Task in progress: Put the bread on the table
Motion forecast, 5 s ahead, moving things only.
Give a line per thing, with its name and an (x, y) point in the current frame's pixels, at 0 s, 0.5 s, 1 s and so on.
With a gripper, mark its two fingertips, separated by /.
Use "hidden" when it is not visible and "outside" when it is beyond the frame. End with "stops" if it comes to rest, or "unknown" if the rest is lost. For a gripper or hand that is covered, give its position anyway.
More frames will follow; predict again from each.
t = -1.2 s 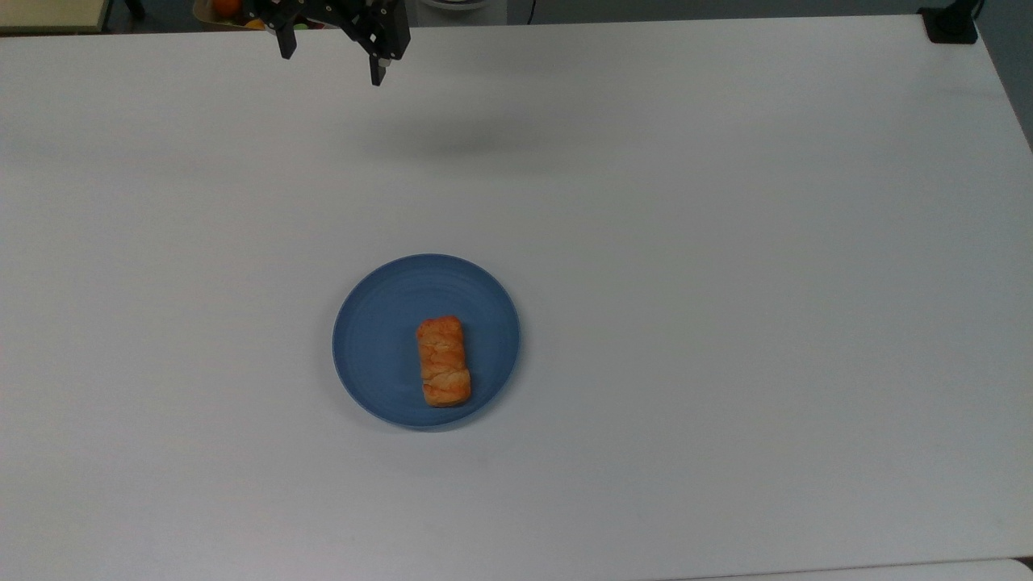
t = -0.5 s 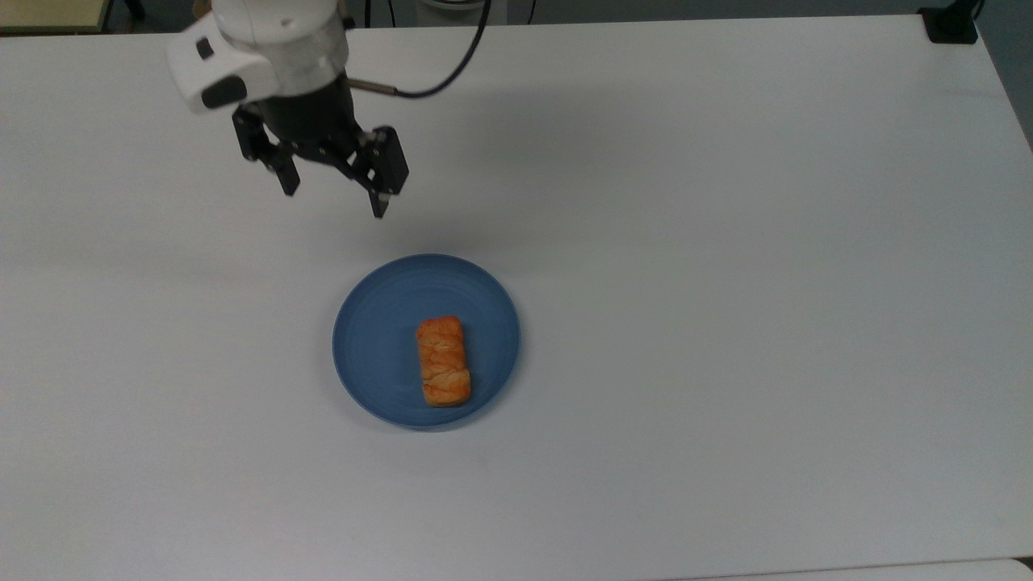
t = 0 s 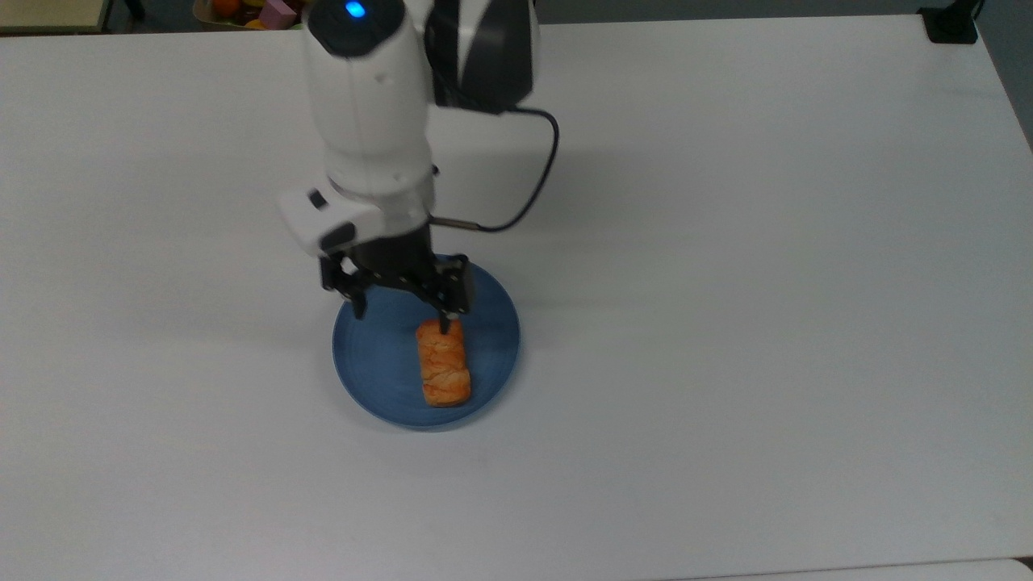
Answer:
golden bread pastry: (444, 361) (443, 362) (433, 364) (347, 311) (135, 244) (79, 257) (98, 289) (120, 311) stops
gripper: (364, 314)/(442, 328) (411, 350)/(478, 359) (425, 358)/(447, 361) (350, 294)/(362, 296) (137, 234)/(148, 237) (68, 239)/(78, 243) (102, 293)/(110, 296) (115, 302)/(133, 308) (103, 296)/(154, 313) stops

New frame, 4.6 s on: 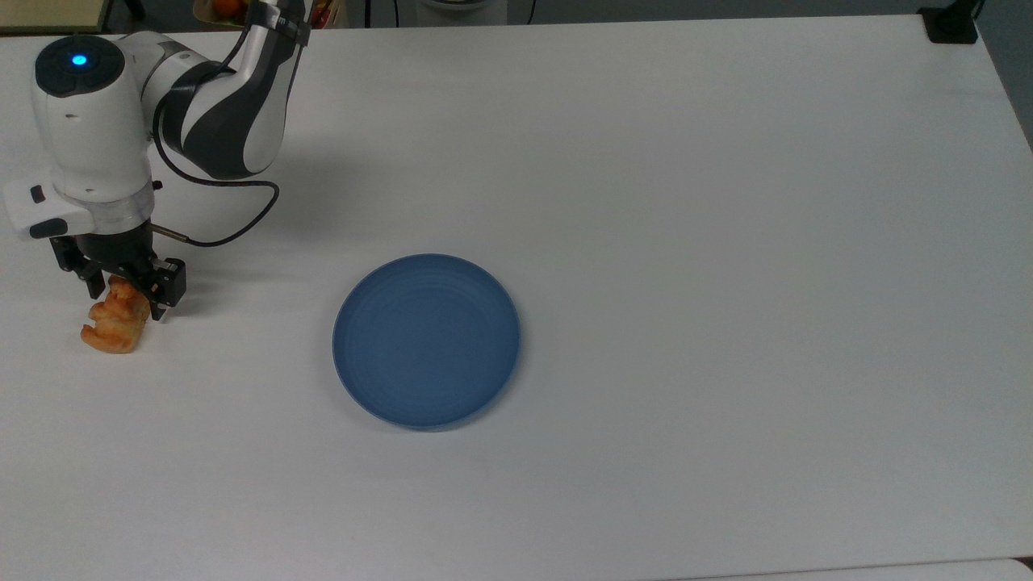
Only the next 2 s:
gripper: (100, 294)/(158, 313) (92, 294)/(150, 314) (63, 280)/(129, 307) (64, 219)/(137, 250) (161, 107)/(240, 128)

